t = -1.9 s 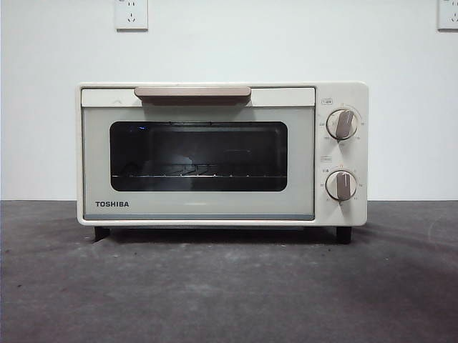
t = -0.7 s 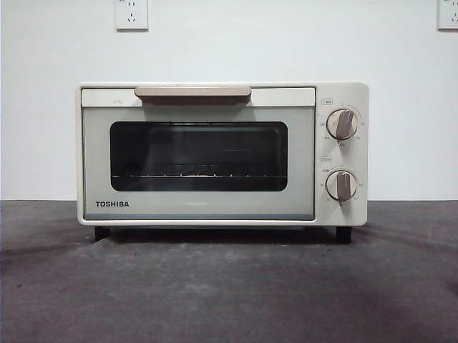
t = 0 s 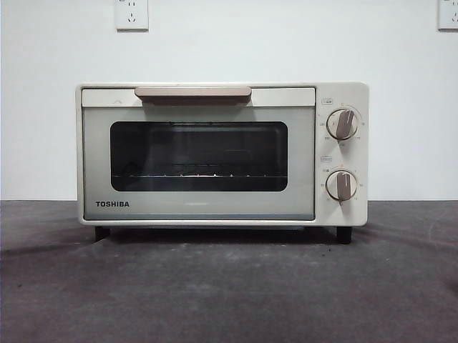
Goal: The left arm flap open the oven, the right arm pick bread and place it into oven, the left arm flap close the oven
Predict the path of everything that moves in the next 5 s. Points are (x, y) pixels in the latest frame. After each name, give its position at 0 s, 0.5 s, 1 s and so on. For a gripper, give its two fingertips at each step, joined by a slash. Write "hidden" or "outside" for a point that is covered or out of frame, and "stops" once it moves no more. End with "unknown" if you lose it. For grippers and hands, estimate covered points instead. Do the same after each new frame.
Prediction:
golden bread roll: hidden hidden hidden hidden hidden hidden hidden (456, 203) (451, 148) hidden hidden
left gripper: outside outside outside outside outside outside outside outside outside (147, 21)/(152, 16) (169, 57)/(174, 52)

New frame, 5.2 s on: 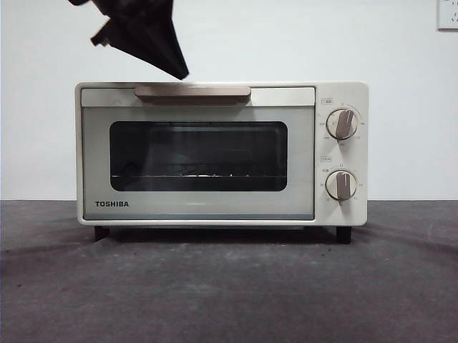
oven door with glass window: (198, 154) (198, 154) (197, 154) (194, 158) (190, 170) (186, 213) (185, 236) stops
golden bread roll: hidden hidden hidden hidden hidden hidden hidden (382, 27) (323, 70) (247, 127) (229, 145)
left gripper: (182, 79)/(188, 74) (189, 90)/(195, 86) (183, 92)/(190, 88) (178, 109)/(185, 105) (174, 142)/(181, 136) (159, 197)/(167, 190) (142, 144)/(151, 137) outside outside outside outside
right gripper: outside outside outside outside outside outside outside (345, 4)/(401, 18) (298, 47)/(341, 65) (238, 106)/(263, 126) (225, 127)/(245, 144)

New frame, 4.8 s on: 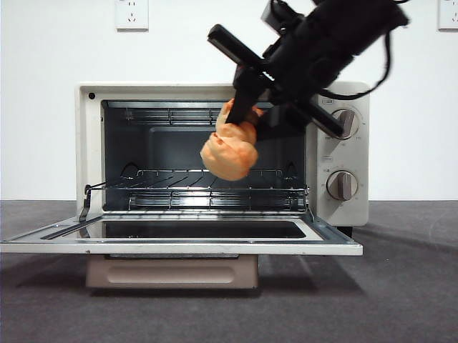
oven door with glass window: (185, 236) (185, 236) (185, 236) (185, 236) (185, 236) (185, 236) (185, 236) (185, 236) (185, 226) (189, 186) (198, 154)
golden bread roll: (231, 141) (225, 152) (224, 158) (209, 165) (208, 165) (208, 165) (208, 165) (208, 165) (209, 162) (212, 155) (216, 158)
left gripper: outside outside outside outside outside outside (30, 159)/(37, 152) outside (11, 267)/(17, 261) (51, 204)/(57, 198) (86, 97)/(89, 92)
right gripper: (226, 123)/(247, 140) (222, 134)/(242, 150) (205, 140)/(251, 163) (200, 141)/(252, 169) (200, 78)/(260, 114) outside outside outside outside outside outside

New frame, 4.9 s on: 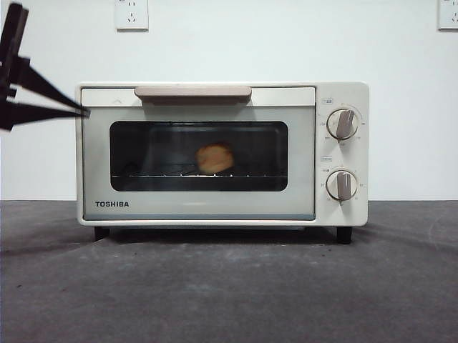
left gripper: (87, 116)/(89, 111) (83, 26)/(86, 23) outside outside outside outside outside outside outside outside outside

